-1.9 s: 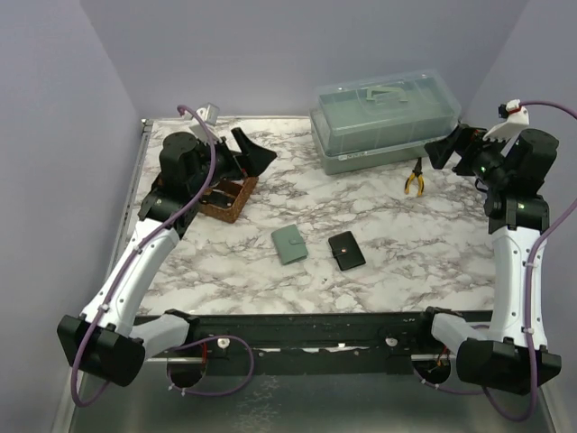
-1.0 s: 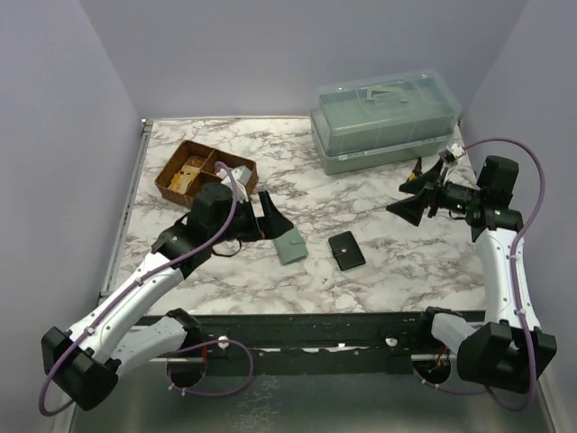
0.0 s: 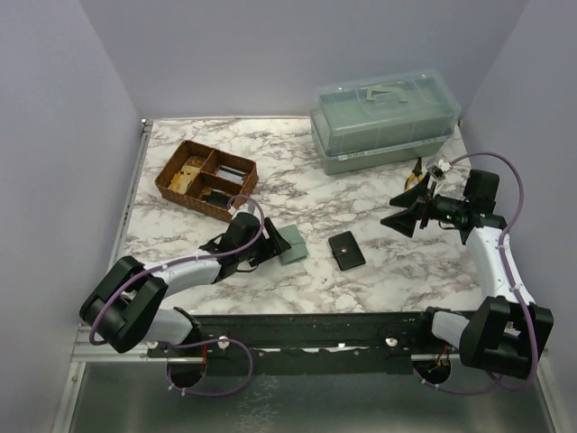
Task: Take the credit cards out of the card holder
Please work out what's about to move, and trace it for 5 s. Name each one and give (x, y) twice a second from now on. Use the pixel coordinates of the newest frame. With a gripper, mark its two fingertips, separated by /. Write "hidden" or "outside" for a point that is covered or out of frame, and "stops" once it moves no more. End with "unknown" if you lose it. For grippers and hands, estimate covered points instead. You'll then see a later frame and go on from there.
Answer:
green card holder: (289, 244) (289, 244) (298, 239) (296, 241) (297, 245) (307, 249) (312, 252) (316, 250) (348, 227) (354, 221) (355, 221)
robot's left gripper: (273, 254)/(290, 246) (279, 254)/(291, 245) (288, 248)/(293, 244) (290, 246)/(290, 246) (288, 252)/(288, 252) (297, 255)/(297, 255) (303, 255)/(303, 255) (286, 232)/(306, 241) (295, 222)/(314, 227) (328, 222)/(347, 233) (343, 220)/(356, 231)
robot's right gripper: (382, 219)/(391, 201) (382, 220)/(390, 202) (382, 220)/(390, 202) (339, 236)/(343, 224) (315, 219)/(323, 214) (310, 239)/(310, 230) (307, 244)/(305, 239) (310, 237)/(310, 235) (346, 215)/(348, 213) (355, 208)/(356, 207) (353, 209)/(354, 209)

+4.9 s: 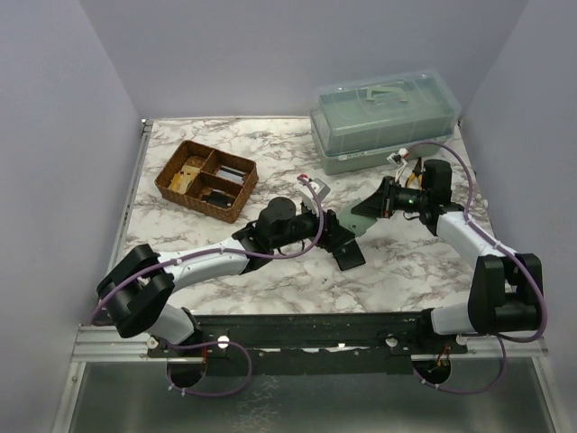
robot's left gripper: (340, 223)/(354, 234) (353, 220)/(359, 225) (354, 224)/(357, 227) (350, 223)/(356, 227) (355, 227)/(358, 229) (358, 230)/(358, 230) (384, 260)/(387, 262) (326, 227)/(347, 247) (321, 223)/(340, 249) (327, 220)/(344, 242) (339, 227)/(343, 232)

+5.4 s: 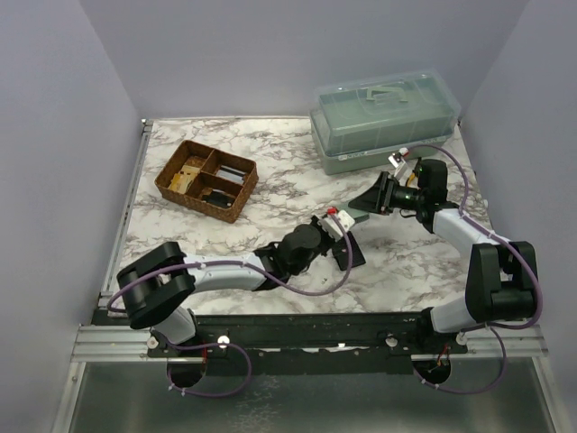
green card holder: (352, 213) (344, 210) (342, 215) (338, 214) (334, 211) (334, 210) (330, 207) (332, 209) (330, 212) (334, 211) (340, 210)
robot's left gripper: (335, 223)/(335, 223) (326, 221)/(326, 221) (330, 225)/(330, 225) (323, 220)/(323, 220) (311, 215)/(311, 215) (315, 222)/(315, 222) (306, 215)/(306, 215) (309, 217)/(309, 217) (304, 219)/(304, 219) (304, 220)/(304, 220) (302, 219)/(311, 223)
robot's right gripper: (349, 204)/(354, 206) (347, 211)/(350, 213) (346, 213)/(349, 214) (347, 213)/(350, 213) (348, 217)/(348, 213) (349, 219)/(348, 215) stops

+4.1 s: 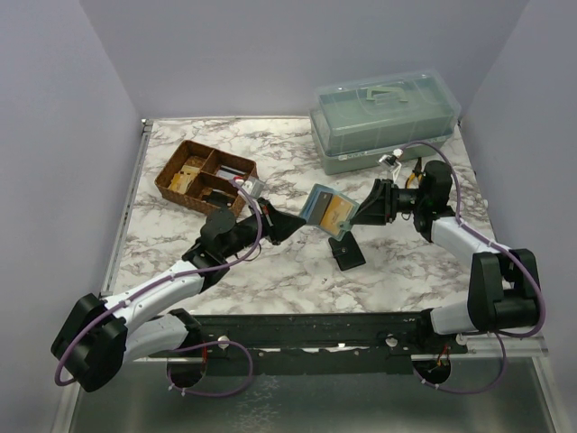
green card holder: (329, 212) (335, 211) (341, 209) (344, 211) (310, 225) (291, 245) (294, 253) (296, 253) (297, 251) stops
robot's left gripper: (304, 219)/(304, 219) (304, 220)/(304, 220) (299, 217)/(311, 222) (280, 206)/(299, 213) (281, 223)/(298, 230) (234, 226)/(254, 226) (253, 246)/(272, 240) (275, 250)/(290, 245) (288, 252)/(300, 248) (309, 258)/(321, 255) (312, 259)/(324, 256)
robot's right gripper: (351, 220)/(349, 218) (350, 219)/(350, 219) (349, 215)/(349, 215) (347, 216)/(347, 216) (322, 234)/(322, 234) (300, 243)/(300, 243) (321, 249)/(321, 249) (321, 248)/(324, 246) (322, 242)/(327, 238) (325, 223)/(327, 222) (309, 238)/(311, 237)

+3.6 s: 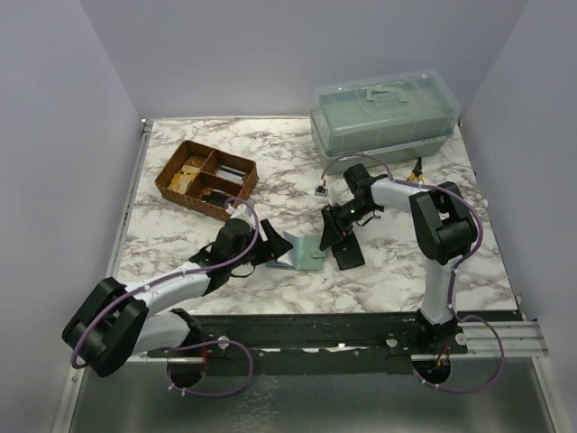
green card holder: (297, 253) (298, 251) (298, 249) (299, 248) (300, 246) (301, 245) (302, 243) (303, 242) (304, 240) stops
robot's left gripper: (277, 250)/(292, 245) (292, 251)/(303, 247) (311, 260)/(323, 257) (313, 259)/(324, 255) (305, 246)/(320, 242) (272, 250)/(292, 244) (273, 253)/(292, 246) (277, 255)/(293, 249) (281, 254)/(295, 249) (284, 252)/(294, 249) (288, 249)/(290, 249)
robot's right gripper: (321, 248)/(324, 245) (326, 235)/(330, 230) (323, 224)/(325, 224) (307, 241)/(308, 241) stops

